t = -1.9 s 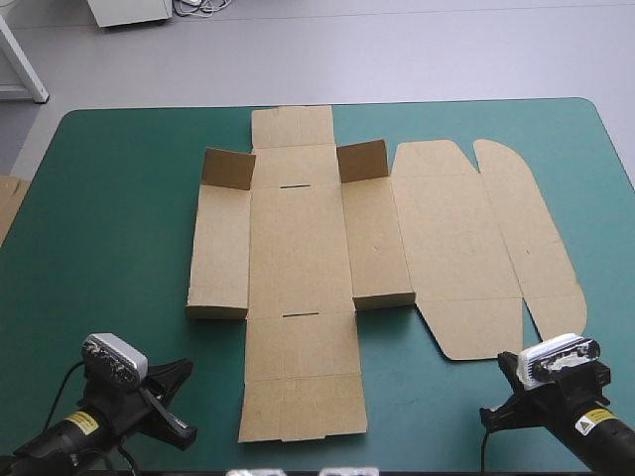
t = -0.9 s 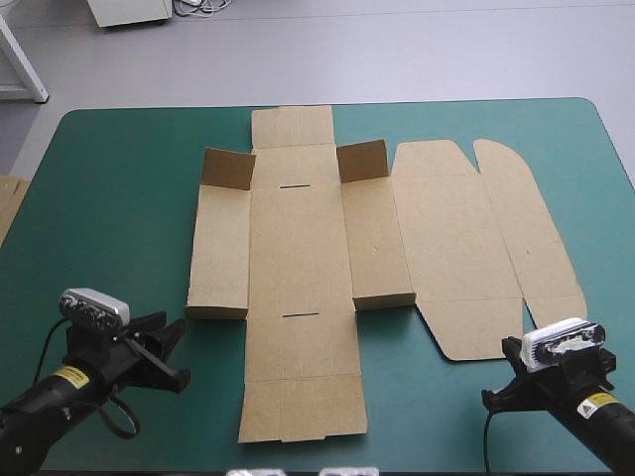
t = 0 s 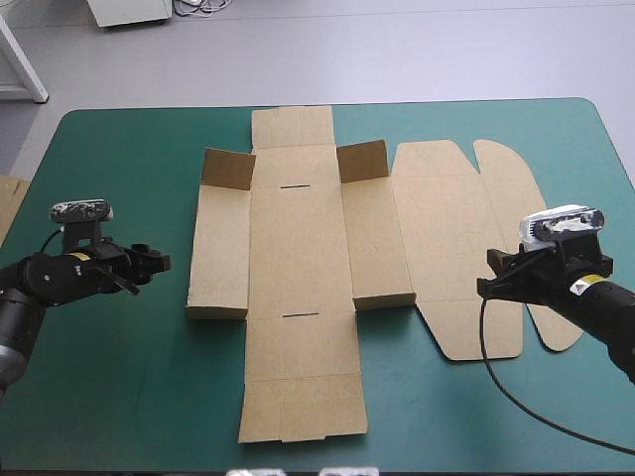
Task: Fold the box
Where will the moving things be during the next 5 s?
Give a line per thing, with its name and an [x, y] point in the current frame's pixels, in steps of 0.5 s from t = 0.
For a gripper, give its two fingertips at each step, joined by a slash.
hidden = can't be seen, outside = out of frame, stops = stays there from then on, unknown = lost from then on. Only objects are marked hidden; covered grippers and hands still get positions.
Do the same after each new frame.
brown cardboard box: [373, 264] [373, 264] [373, 264] [374, 263] [378, 258] [379, 252] [337, 263] [320, 279] [327, 298] [343, 302] [355, 308]
left gripper: [162, 254]/[160, 265] [191, 260]/[185, 271] [212, 264]/[206, 271] [224, 269]/[220, 273] [231, 253]/[229, 257] [237, 225]/[235, 230] [226, 178]/[224, 183] [237, 159]/[234, 161] [268, 164]/[265, 160] [301, 165]/[301, 162] [313, 177]/[313, 181]
right gripper: [488, 253]/[495, 251] [488, 246]/[495, 244] [488, 245]/[495, 243] [488, 245]/[495, 243] [491, 239]/[498, 237] [495, 232]/[502, 230] [499, 229]/[506, 227] [502, 226]/[508, 223] [509, 223]/[516, 219] [554, 226]/[561, 221] [560, 224]/[567, 219]

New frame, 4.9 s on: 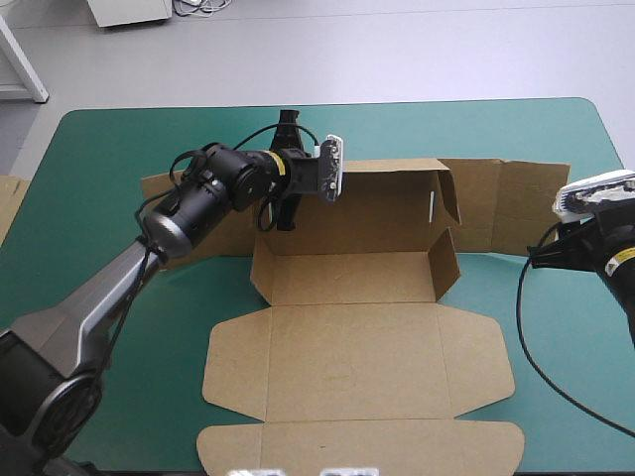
brown cardboard box: [355, 307] [355, 312] [355, 316] [355, 316] [355, 316] [354, 317] [352, 318] [349, 319] [345, 319] stops
left gripper: [313, 176]/[313, 179] [315, 187]/[314, 191] [316, 196]/[316, 201] stops
right gripper: [557, 227]/[564, 222] [581, 204]/[588, 200] [591, 177]/[599, 173] [551, 142]/[558, 138] [537, 163]/[541, 159] [510, 181]/[513, 177] [496, 204]/[498, 200] [481, 227]/[483, 222] [471, 247]/[473, 241] [465, 261]/[467, 255] [454, 263]/[455, 257]

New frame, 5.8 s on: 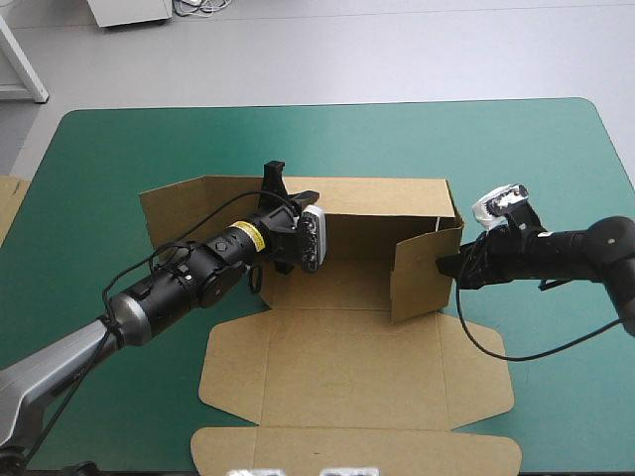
brown cardboard box: [341, 319] [341, 318] [343, 316] [344, 315] [348, 320] [354, 327] [356, 329] [357, 327] [360, 322] [364, 312] [366, 311]
left gripper: [319, 194]/[317, 199] [319, 194]/[319, 199] [317, 193]/[316, 198] [316, 192]/[316, 197] [327, 197]/[328, 214] [345, 204]/[349, 240] [361, 227]/[370, 279] [232, 158]/[257, 191] [71, 161]/[110, 169] [79, 220]/[115, 221] [95, 230]/[127, 230]
right gripper: [438, 267]/[437, 261] [433, 263]/[432, 257] [422, 253]/[423, 247] [429, 242]/[438, 238] [434, 239]/[444, 235] [432, 240]/[441, 236] [433, 239]/[440, 235] [435, 238]/[442, 234] [441, 233]/[448, 229] [452, 225]/[459, 221] [453, 222]/[460, 219]

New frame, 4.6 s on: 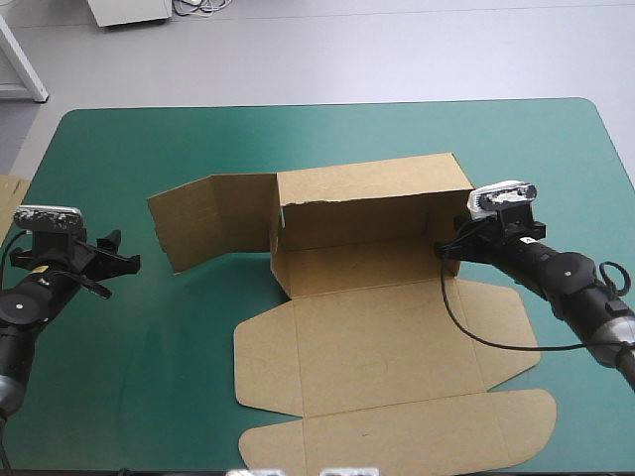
brown cardboard box: [365, 309] [367, 312] [368, 314] [369, 315] [369, 314] [368, 313] [368, 313] [368, 313] [362, 310] [369, 302] [378, 293]
left gripper: [83, 233]/[118, 232] [98, 229]/[129, 229] [113, 225]/[141, 226] [121, 223]/[146, 225] [122, 223]/[147, 225] [122, 223]/[148, 225] [123, 223]/[148, 225] [123, 223]/[148, 225] [124, 224]/[149, 226] [132, 225]/[156, 228] [142, 226]/[165, 230]
right gripper: [454, 223]/[461, 219] [452, 222]/[460, 219] [450, 221]/[458, 218] [447, 220]/[459, 217] [448, 228]/[462, 224] [449, 238]/[466, 233] [449, 253]/[473, 256] [443, 256]/[470, 255] [442, 231]/[459, 229] [442, 214]/[453, 212] [443, 202]/[452, 200]

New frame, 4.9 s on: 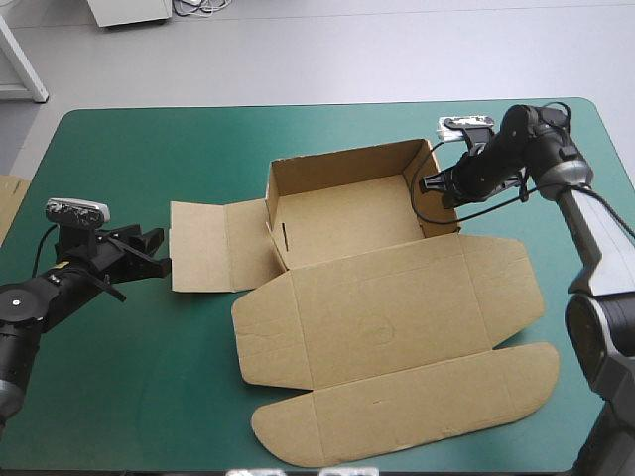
brown cardboard box: [378, 297] [378, 287] [378, 287] [378, 287] [380, 287] [386, 286] [389, 285] [392, 284] [385, 266] [371, 231] [357, 205]
left gripper: [138, 226]/[162, 230] [151, 227]/[174, 231] [155, 230]/[178, 234] [157, 231]/[179, 235] [160, 229]/[182, 233] [162, 225]/[183, 230] [162, 236]/[176, 242] [163, 247]/[170, 253] [155, 242]/[159, 249] [140, 222]/[144, 229] [145, 207]/[149, 214]
right gripper: [443, 203]/[451, 201] [443, 200]/[452, 199] [435, 207]/[446, 205] [433, 208]/[444, 206] [434, 208]/[444, 206] [441, 208]/[450, 206] [445, 207]/[453, 205] [448, 207]/[456, 205] [449, 188]/[457, 186] [448, 152]/[456, 150] [446, 126]/[454, 124]

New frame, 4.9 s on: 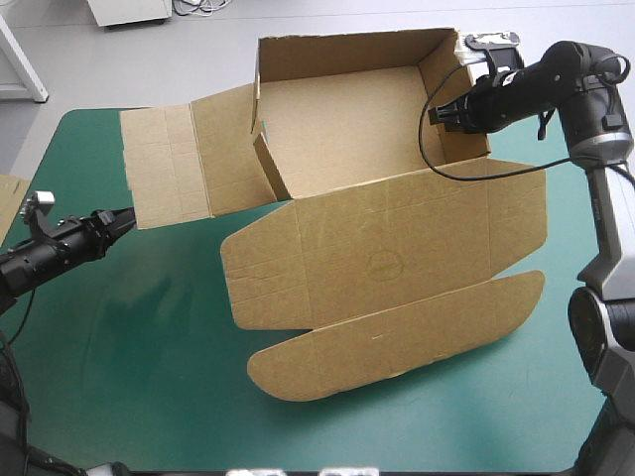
brown cardboard box: [358, 205] [354, 203] [357, 203] [367, 202] [386, 204] [394, 204] [399, 205] [406, 207] [408, 210] [403, 238] [399, 264]
left gripper: [141, 207]/[145, 214] [165, 204]/[168, 211] [182, 183]/[184, 191] [213, 163]/[215, 171] [256, 130]/[258, 138] [266, 119]/[267, 127] [276, 121]/[276, 129] [303, 138]/[303, 146] [316, 152]/[317, 160] [311, 159]/[313, 167] [307, 189]/[300, 192]
right gripper: [446, 126]/[454, 124] [444, 125]/[452, 123] [448, 126]/[455, 124] [453, 127]/[461, 125] [458, 130]/[466, 128] [460, 131]/[468, 129] [463, 131]/[471, 129] [467, 132]/[475, 130] [467, 132]/[474, 130] [461, 158]/[469, 156] [454, 180]/[462, 178]

